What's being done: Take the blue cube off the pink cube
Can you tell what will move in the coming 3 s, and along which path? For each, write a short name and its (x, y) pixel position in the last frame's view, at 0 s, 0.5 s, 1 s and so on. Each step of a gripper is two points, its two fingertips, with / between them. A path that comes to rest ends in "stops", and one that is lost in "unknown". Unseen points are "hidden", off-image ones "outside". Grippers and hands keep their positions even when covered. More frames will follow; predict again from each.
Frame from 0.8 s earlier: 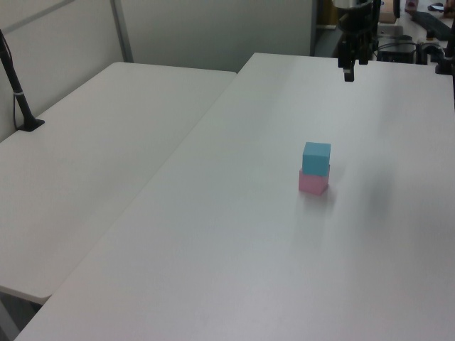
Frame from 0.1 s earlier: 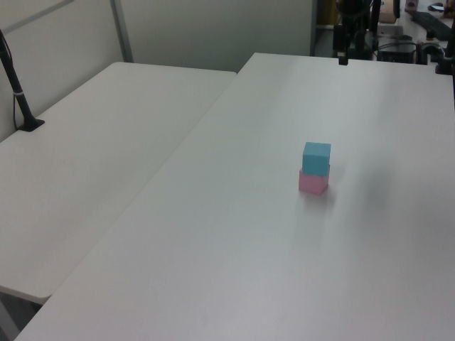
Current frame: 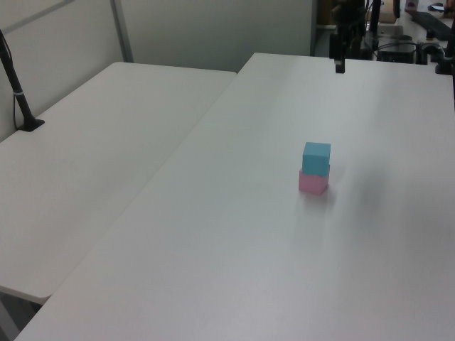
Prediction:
blue cube: (316, 159) (316, 159) (316, 160) (313, 146) (312, 117) (304, 119) (299, 125)
gripper: (355, 57)/(340, 72) (328, 108)/(319, 128) (317, 144)/(311, 166) (315, 149)/(312, 162) (315, 102)/(311, 113) (303, 119)/(300, 129) (299, 107)/(292, 123)

